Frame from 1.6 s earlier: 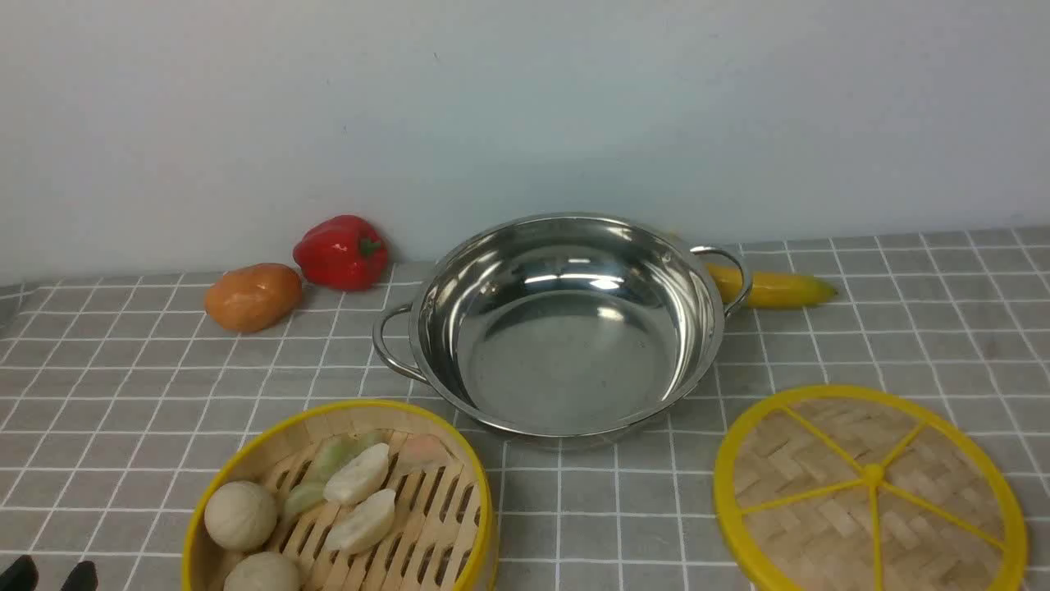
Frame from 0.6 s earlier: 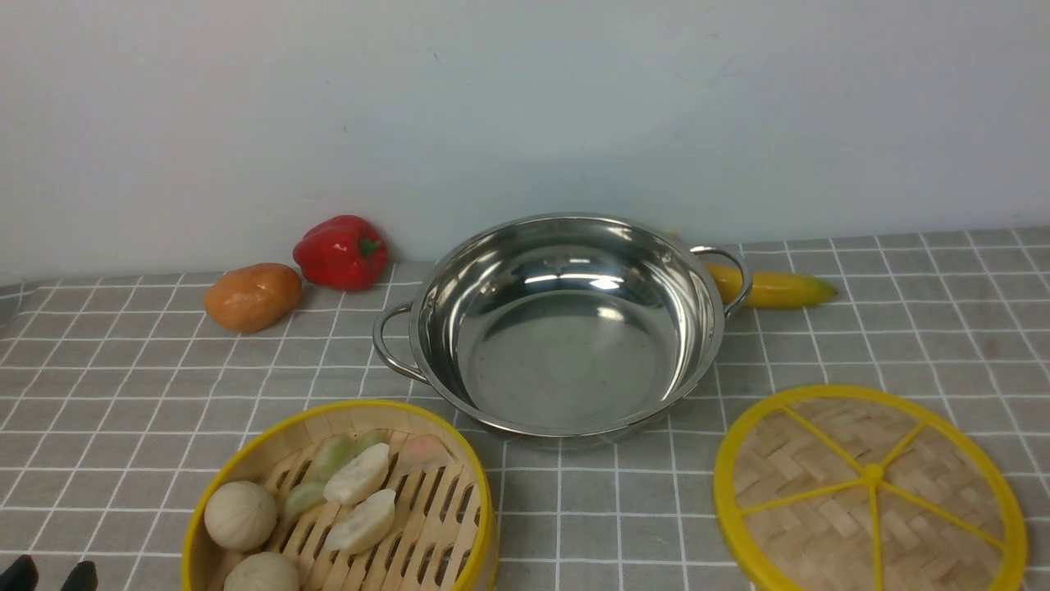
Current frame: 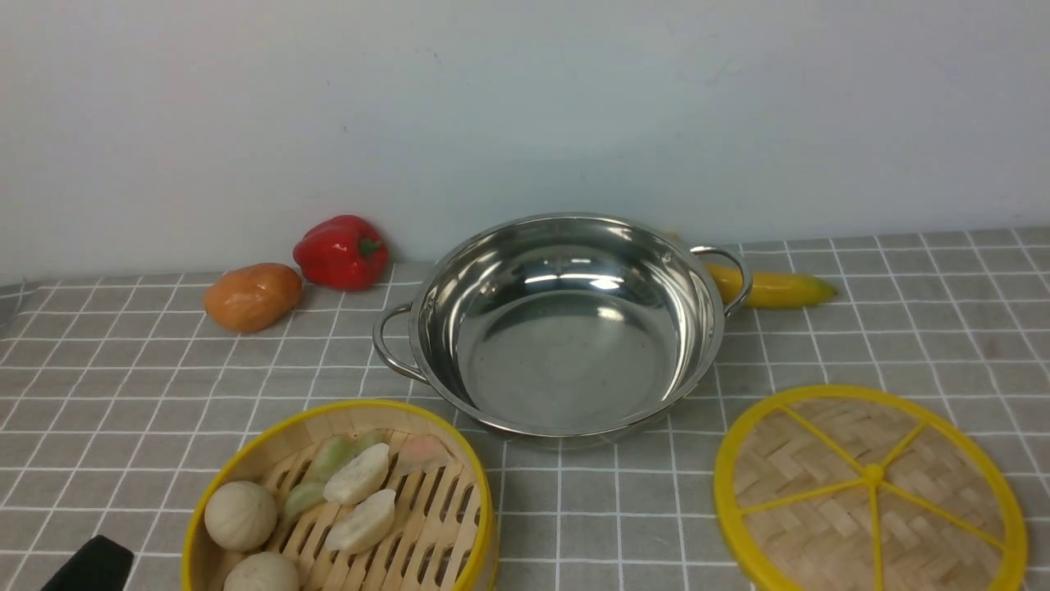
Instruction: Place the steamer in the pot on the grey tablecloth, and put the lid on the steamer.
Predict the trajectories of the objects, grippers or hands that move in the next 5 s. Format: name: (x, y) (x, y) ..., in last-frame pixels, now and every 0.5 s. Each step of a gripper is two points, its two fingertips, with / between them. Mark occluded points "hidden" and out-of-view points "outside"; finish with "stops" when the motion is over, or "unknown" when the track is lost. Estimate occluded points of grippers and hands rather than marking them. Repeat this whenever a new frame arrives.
robot's left gripper: (91, 569)/(112, 554) (58, 553)/(72, 535) outside outside outside outside (43, 415)/(81, 408) (65, 445)/(103, 443) (141, 554)/(178, 555) (156, 533)/(193, 531) (182, 575)/(218, 571)
robot's right gripper: outside outside outside outside (1016, 241)/(1046, 242) (803, 487)/(832, 481) outside (1048, 290)/outside (909, 305)/(945, 289) (906, 308)/(943, 293) (892, 310)/(928, 296)

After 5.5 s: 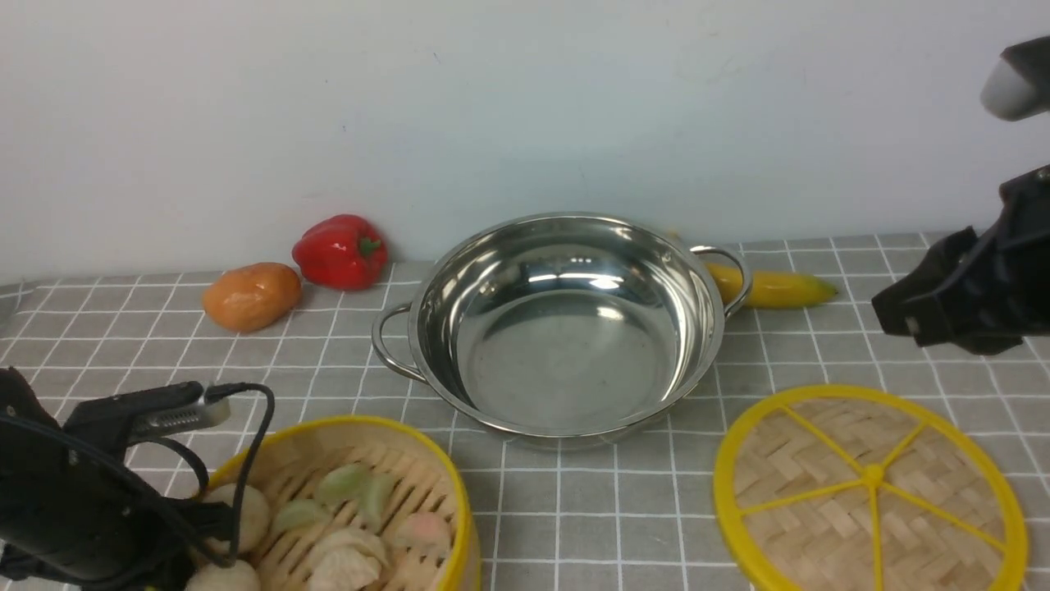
bamboo steamer basket with yellow rim: (325, 540) (246, 382) (551, 276) (578, 296) (570, 318) stops
robot's left gripper: (184, 575)/(191, 574) (98, 369)/(106, 369) (424, 236)/(430, 237) (465, 255)/(470, 257) (467, 288)/(472, 289) (449, 276)/(492, 286) (372, 59)/(435, 70) outside (24, 389)/(24, 389) (99, 491)/(99, 491) (97, 485)/(99, 486)
robot's right gripper: (892, 311)/(929, 298) (907, 338)/(943, 324) (983, 396)/(1022, 379) outside outside outside (1026, 378)/outside (922, 389)/(959, 376) (867, 446)/(900, 435) (862, 464)/(893, 452) (868, 481)/(888, 474)

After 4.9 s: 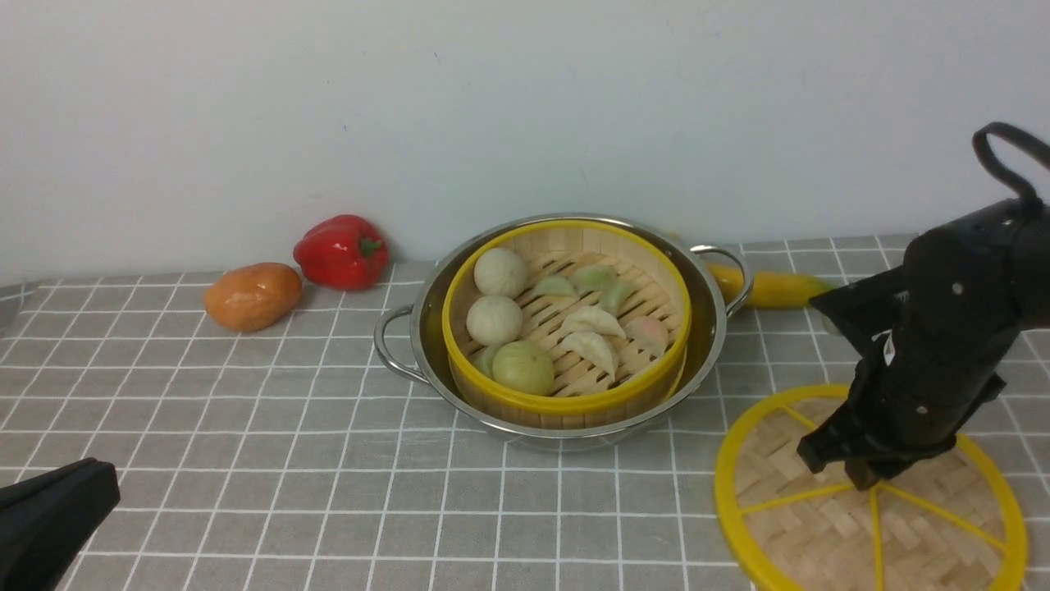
woven bamboo lid with yellow spokes: (871, 497) (922, 419) (679, 233) (576, 276) (577, 300) (574, 309) (568, 309) stops
robot's left gripper: (97, 486)/(99, 486) (97, 485)/(99, 486) (79, 478)/(82, 479) (67, 474)/(70, 475) (66, 474)/(69, 475) (66, 474)/(69, 475) (66, 474)/(69, 475) (67, 474)/(70, 475) (67, 475)/(70, 477) (68, 487)/(73, 489) (68, 488)/(73, 489)
robot's right gripper: (863, 479)/(884, 471) (920, 372)/(943, 364) (688, 193)/(708, 187) (573, 237)/(590, 229) (575, 263)/(592, 255) (568, 270)/(584, 262) (558, 269)/(573, 260) (548, 268)/(562, 259) stops

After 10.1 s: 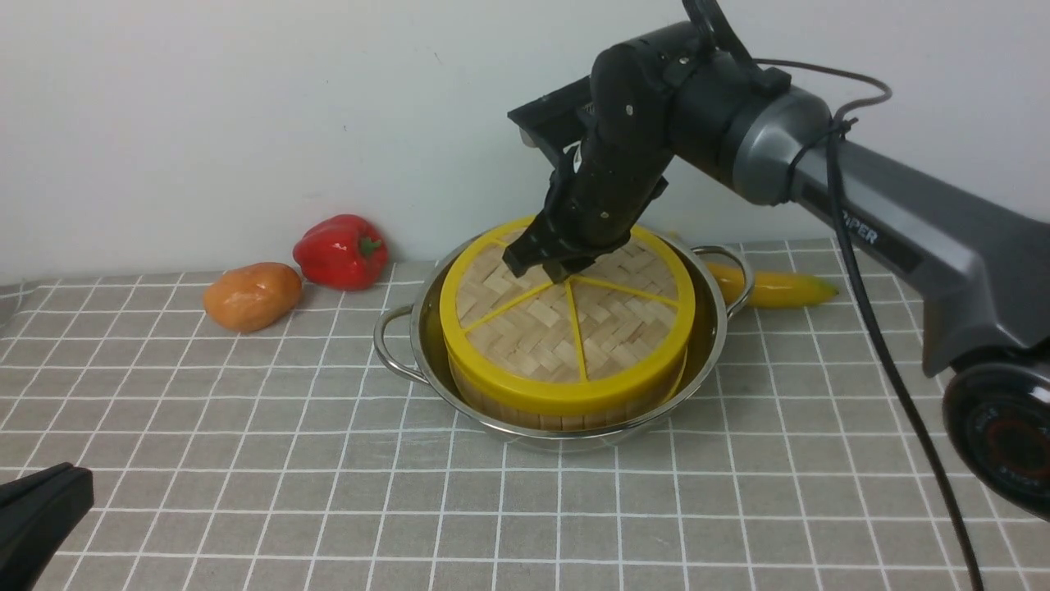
robot's left gripper: (68, 488)/(73, 490) (68, 488)/(73, 490) (68, 488)/(73, 490) (69, 494)/(74, 496) (65, 479)/(74, 483) (59, 472)/(78, 479) (55, 470)/(82, 480) (53, 469)/(85, 481) (50, 468)/(88, 482) (46, 466)/(91, 484) outside
robot's right gripper: (554, 274)/(569, 266) (555, 272)/(570, 264) (553, 273)/(572, 263) (532, 250)/(582, 227) outside outside outside outside outside outside outside

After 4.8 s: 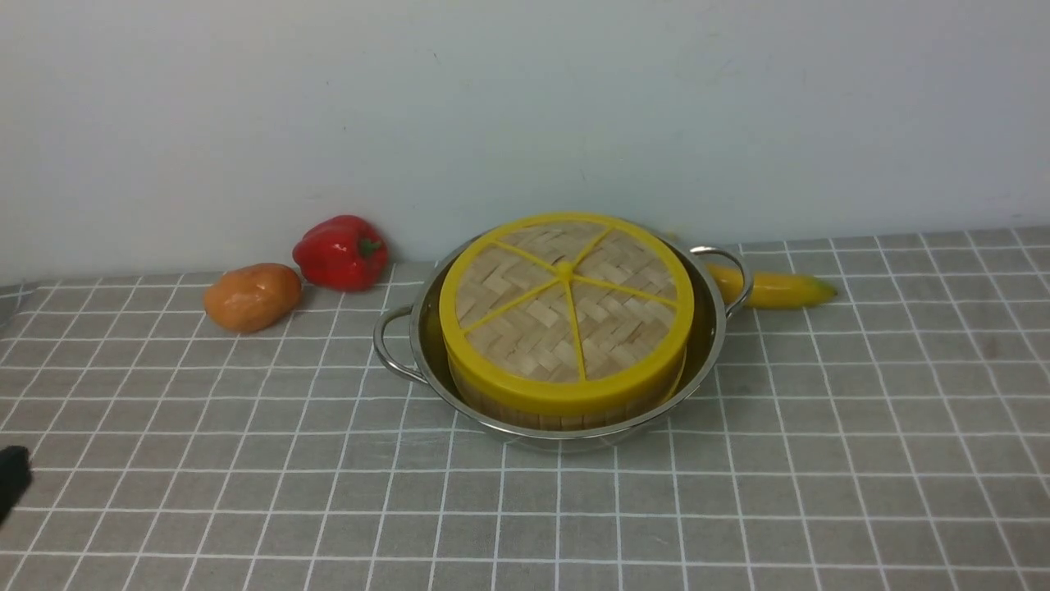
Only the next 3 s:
robot's left gripper: outside/(19, 471) outside outside stops

